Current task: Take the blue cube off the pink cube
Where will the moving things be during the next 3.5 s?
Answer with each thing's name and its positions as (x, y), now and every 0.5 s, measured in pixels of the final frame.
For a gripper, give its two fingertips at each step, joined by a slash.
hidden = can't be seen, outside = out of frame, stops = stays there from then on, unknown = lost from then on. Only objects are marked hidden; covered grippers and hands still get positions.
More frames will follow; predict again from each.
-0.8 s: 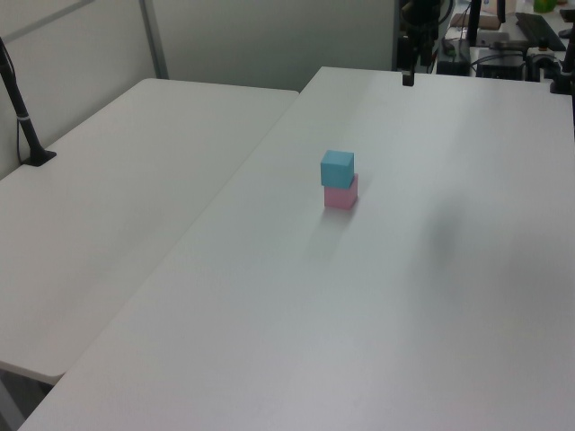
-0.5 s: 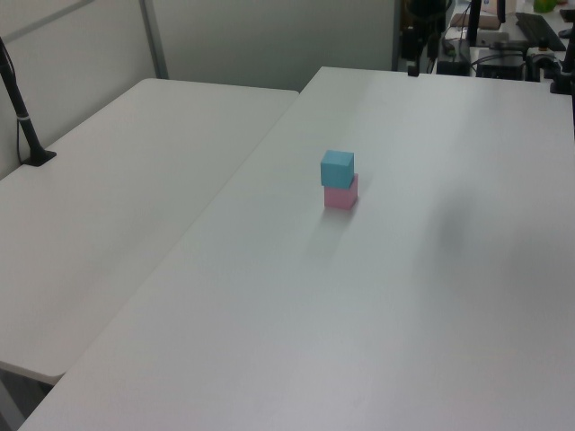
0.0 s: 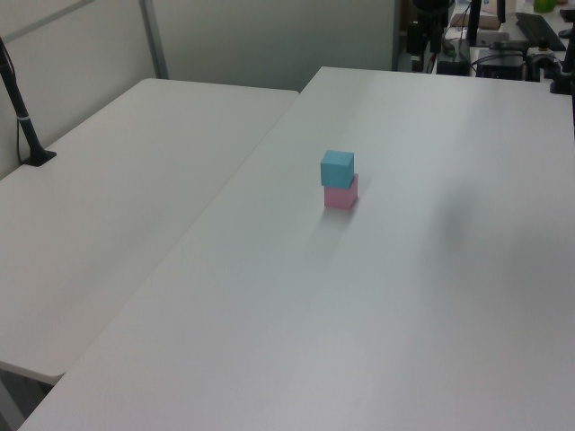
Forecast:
blue cube: (337, 170) (337, 170) (337, 170) (337, 170) (338, 170) (339, 178) (338, 213) (334, 235)
gripper: (435, 54)/(419, 72) (423, 62)/(406, 77) (372, 111)/(356, 127) (349, 151)/(333, 170) (345, 154)/(335, 167) (345, 164)/(337, 177) (343, 197)/(336, 212) (340, 210)/(329, 234)

